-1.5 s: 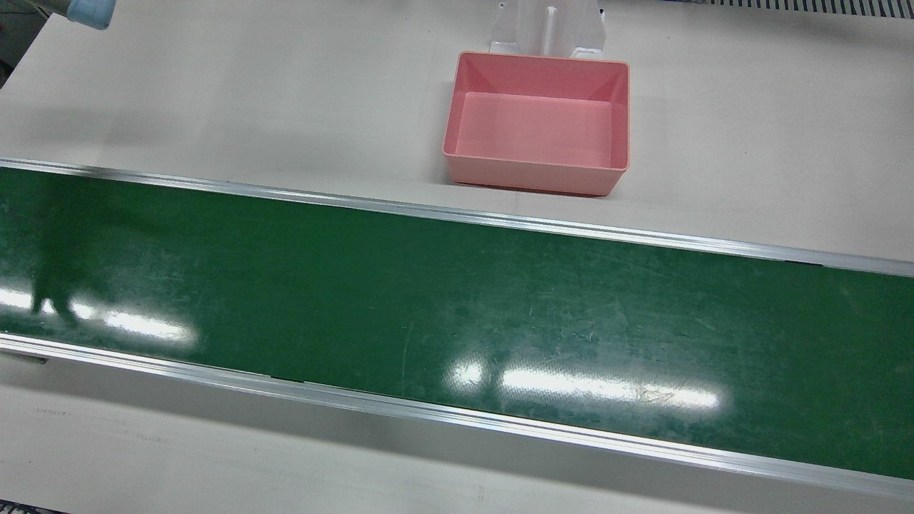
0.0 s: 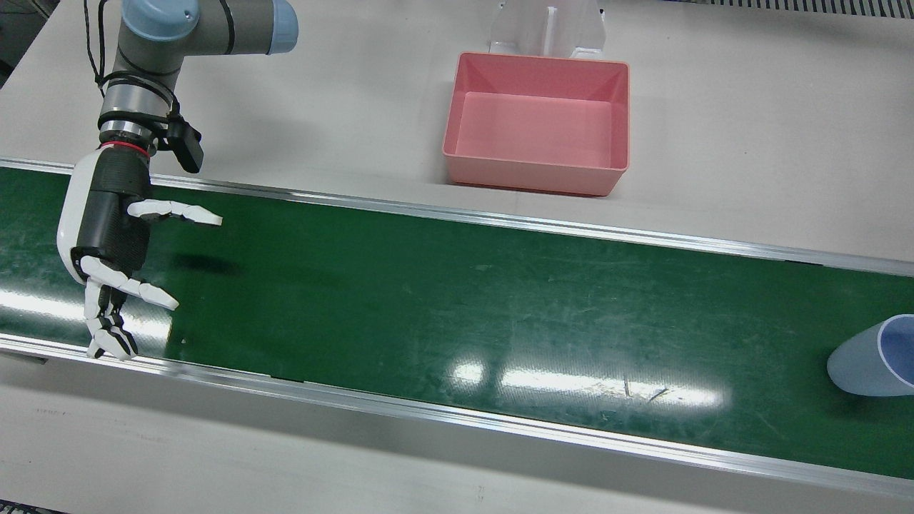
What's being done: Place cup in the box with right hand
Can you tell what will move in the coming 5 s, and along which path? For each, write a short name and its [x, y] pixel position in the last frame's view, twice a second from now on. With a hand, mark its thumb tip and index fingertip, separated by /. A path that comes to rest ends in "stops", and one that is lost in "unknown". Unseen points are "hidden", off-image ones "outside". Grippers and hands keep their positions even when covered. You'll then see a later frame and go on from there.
blue plastic cup: [883, 356] [800, 343] [717, 331] [629, 319] [541, 307] [455, 295] [375, 284] [294, 274] [239, 266] [192, 259] [198, 213]
five-fingered robot hand: [221, 221]/[177, 306] [238, 218]/[191, 313] [255, 215]/[204, 320] [250, 213]/[198, 322] [242, 212]/[189, 323] [239, 213]/[185, 324] [244, 218]/[192, 323] [250, 223]/[200, 322] [247, 227]/[199, 318] [241, 230]/[195, 313] [255, 191]/[222, 268]

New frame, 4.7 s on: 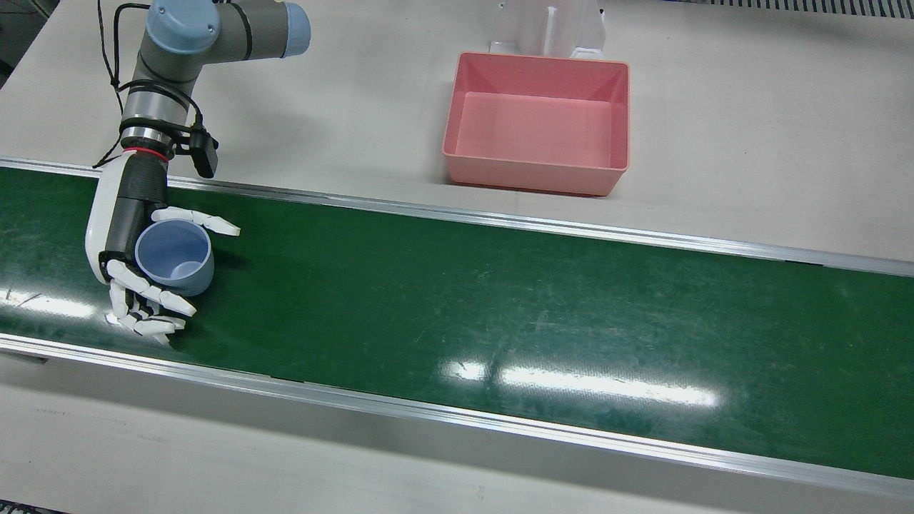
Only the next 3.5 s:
blue plastic cup: [176, 257] [210, 190] [286, 127] [434, 71] [505, 57] [495, 85] [485, 113] [480, 128]
five-fingered robot hand: [238, 231]/[194, 311] [265, 169]/[237, 244] [331, 109]/[319, 177] [468, 50]/[468, 111] [535, 18]/[542, 81] [530, 13]/[539, 88] [525, 8]/[536, 95] [523, 6]/[534, 99]

